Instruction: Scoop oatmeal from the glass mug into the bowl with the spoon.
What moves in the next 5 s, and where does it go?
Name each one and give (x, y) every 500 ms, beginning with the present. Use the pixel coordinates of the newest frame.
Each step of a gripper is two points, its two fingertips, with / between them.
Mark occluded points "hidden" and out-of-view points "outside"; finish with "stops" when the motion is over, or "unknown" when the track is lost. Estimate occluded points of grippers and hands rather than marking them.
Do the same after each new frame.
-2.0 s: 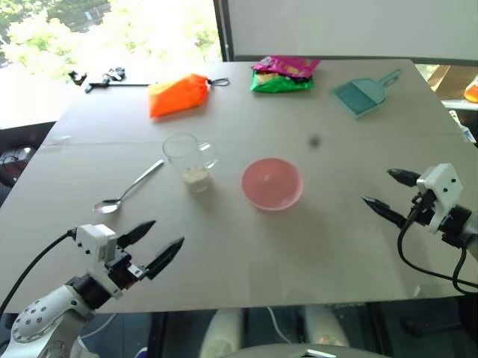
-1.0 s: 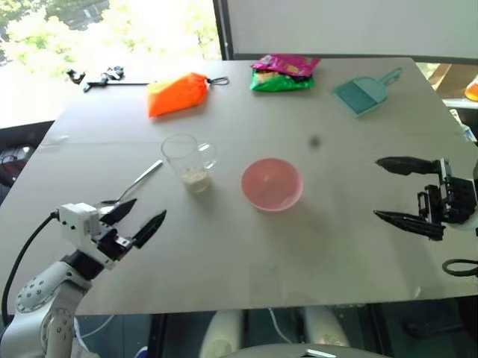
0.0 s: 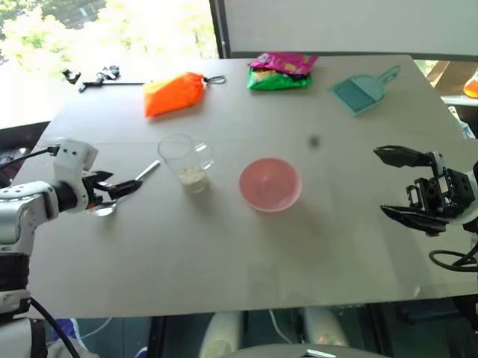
metal spoon: (126, 190) (118, 184) (100, 169) (142, 43) (240, 33) (258, 41) (263, 46) (261, 50) (269, 60) (294, 72) (314, 84)
glass mug with oatmeal: (186, 163) (186, 162) (184, 162) (184, 162) (176, 163) (173, 163) (172, 163) (172, 163) (173, 163) (177, 161) (181, 160)
left gripper: (114, 174)/(143, 182) (118, 176)/(129, 182) (104, 163)/(108, 165) (147, 29)/(152, 34) (244, 26)/(249, 31) (255, 38)/(259, 44) (257, 46)/(261, 52) (252, 43)/(259, 57) (220, 65)/(233, 87) (154, 132)/(174, 143) (91, 173)/(116, 173)
right gripper: (373, 151)/(380, 207) (371, 145)/(370, 196) (370, 129)/(357, 170) (360, 62)/(328, 83) (288, 29)/(279, 31) (281, 13)/(268, 13) (277, 9)/(269, 9) (283, 20)/(279, 21) (294, 30)/(289, 32) (320, 46)/(316, 49) (341, 60)/(336, 63)

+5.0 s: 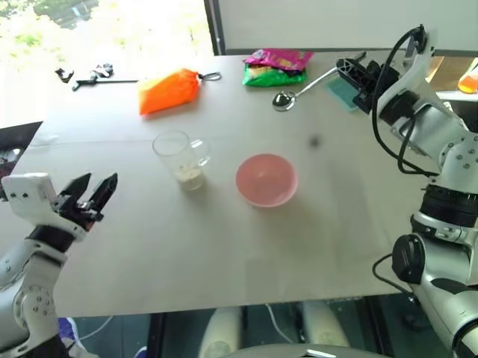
metal spoon: (314, 84) (312, 88) (311, 92) (291, 103) (293, 102) (295, 102) (295, 102) (295, 103) stops
glass mug with oatmeal: (181, 160) (177, 161) (174, 162) (173, 163) (173, 163) (173, 162) (171, 161) (167, 159) (164, 156) (165, 156) (162, 152)
left gripper: (91, 173)/(116, 173) (100, 162)/(125, 164) (109, 151)/(133, 154) (136, 177)/(155, 183) (186, 175)/(206, 180) (195, 173)/(216, 176) (189, 174)/(210, 177) (176, 178)/(197, 180) (162, 179)/(184, 182) (185, 174)/(205, 177) (182, 169)/(204, 172)
right gripper: (341, 60)/(336, 63) (339, 64)/(334, 67) (337, 68)/(333, 71) (316, 78)/(311, 81) (318, 77)/(314, 80) (319, 77)/(315, 80) (320, 77)/(316, 80) (319, 78)/(315, 81) (318, 80)/(314, 83) stops

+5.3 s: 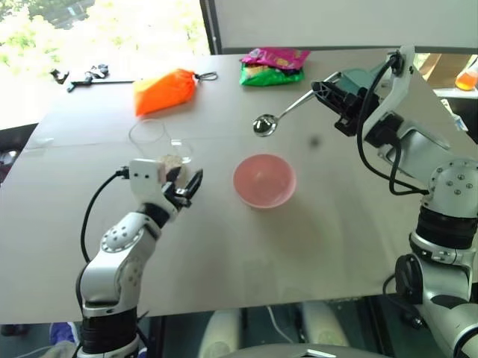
metal spoon: (292, 107) (293, 108) (294, 108) (294, 110) (295, 111) (297, 113) (299, 113) (299, 114) (297, 115) stops
glass mug with oatmeal: (160, 150) (161, 147) (161, 145) (159, 144) (167, 147) (175, 160) (171, 169) (174, 166) (175, 167) stops
left gripper: (181, 166)/(202, 169) (187, 154)/(201, 155) (190, 146)/(200, 146) (188, 142)/(197, 141) (196, 150)/(201, 151) (199, 174)/(204, 176) (192, 185)/(200, 196) (196, 170)/(214, 198) (191, 172)/(216, 190) (187, 173)/(218, 182) (176, 190)/(211, 192)
right gripper: (315, 82)/(311, 85) (316, 83)/(312, 86) (317, 85)/(313, 88) (317, 86)/(313, 89) (318, 88)/(314, 91) (319, 89)/(315, 92) (321, 90)/(317, 93) (321, 90)/(318, 93) (319, 91)/(315, 94) stops

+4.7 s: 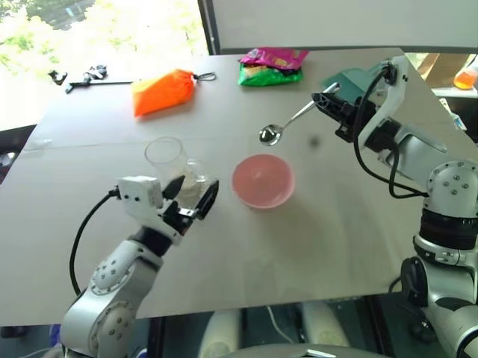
glass mug with oatmeal: (176, 167) (180, 166) (179, 164) (179, 159) (175, 158) (160, 155) (157, 152) (161, 150) (160, 151) (154, 154) (148, 158)
left gripper: (184, 175)/(218, 181) (171, 200)/(206, 200) (150, 191)/(187, 190) (163, 185)/(197, 184) (166, 181)/(198, 180) (143, 184)/(177, 183) (139, 185)/(175, 185) (161, 175)/(198, 174) (156, 171)/(192, 168) (130, 175)/(165, 172) (97, 177)/(130, 173)
right gripper: (315, 93)/(311, 96) (315, 91)/(311, 94) (314, 92)/(311, 95) (314, 92)/(311, 95) (314, 93)/(311, 96) (313, 94)/(310, 97) (312, 95)/(309, 98) (312, 97)/(308, 100) (313, 99)/(310, 102) (311, 99)/(307, 102) (307, 99)/(303, 102)

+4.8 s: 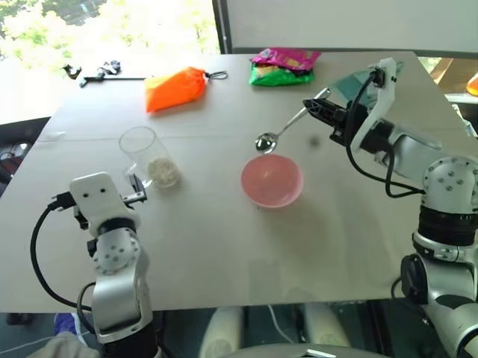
metal spoon: (289, 124) (288, 123) (288, 122) (282, 94) (272, 49) (272, 68) (259, 91) (255, 94) (257, 91) (261, 85) (265, 83)
glass mug with oatmeal: (149, 157) (146, 159) (143, 161) (180, 139) (243, 100) (247, 94) (247, 100) (244, 105) (244, 107) (243, 112) (241, 115)
left gripper: (97, 179)/(133, 174) (98, 174)/(127, 172) (99, 169)/(121, 171) (144, 135)/(157, 137) (217, 81)/(222, 84) (221, 71)/(226, 74) (222, 74)/(226, 78) (220, 78)/(224, 83) (219, 79)/(223, 84) (218, 87)/(222, 91) (216, 92)/(221, 95)
right gripper: (307, 99)/(303, 102) (306, 98)/(303, 101) (306, 97)/(302, 100) (300, 66)/(296, 69) (291, 14)/(285, 18) (276, 43)/(271, 48) (253, 78)/(248, 82) (264, 71)/(259, 75) (270, 64)/(265, 68) (275, 58)/(271, 61) (280, 57)/(276, 61)

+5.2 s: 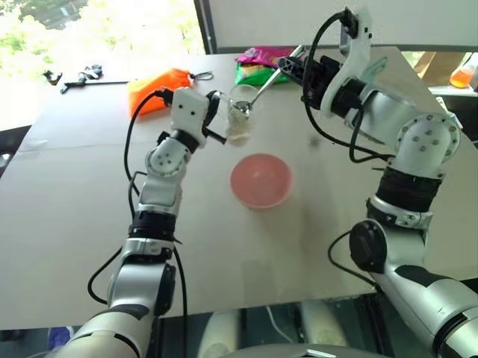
metal spoon: (266, 84) (268, 85) (269, 89) (279, 82) (284, 87) (298, 84) (294, 104) (290, 139) (281, 127) (272, 103) (262, 87)
glass mug with oatmeal: (240, 115) (240, 119) (239, 123) (240, 124) (242, 124) (245, 127) (240, 131) (237, 130) (234, 129) (230, 128) (227, 126)
left gripper: (216, 92)/(220, 95) (215, 96)/(219, 99) (214, 101)/(219, 104) (215, 103)/(219, 106) (217, 101)/(222, 105) (220, 102)/(225, 106) (217, 106)/(221, 110) (214, 105)/(218, 109) (209, 105)/(214, 109) (204, 105)/(209, 108) (199, 103)/(204, 106)
right gripper: (282, 58)/(278, 62) (289, 58)/(284, 62) (294, 60)/(289, 64) (303, 53)/(299, 57) (310, 58)/(306, 63) (326, 55)/(322, 60) (323, 77)/(319, 82) (311, 113)/(308, 116) (299, 101)/(295, 105) (289, 75)/(284, 80) (275, 60)/(270, 64)

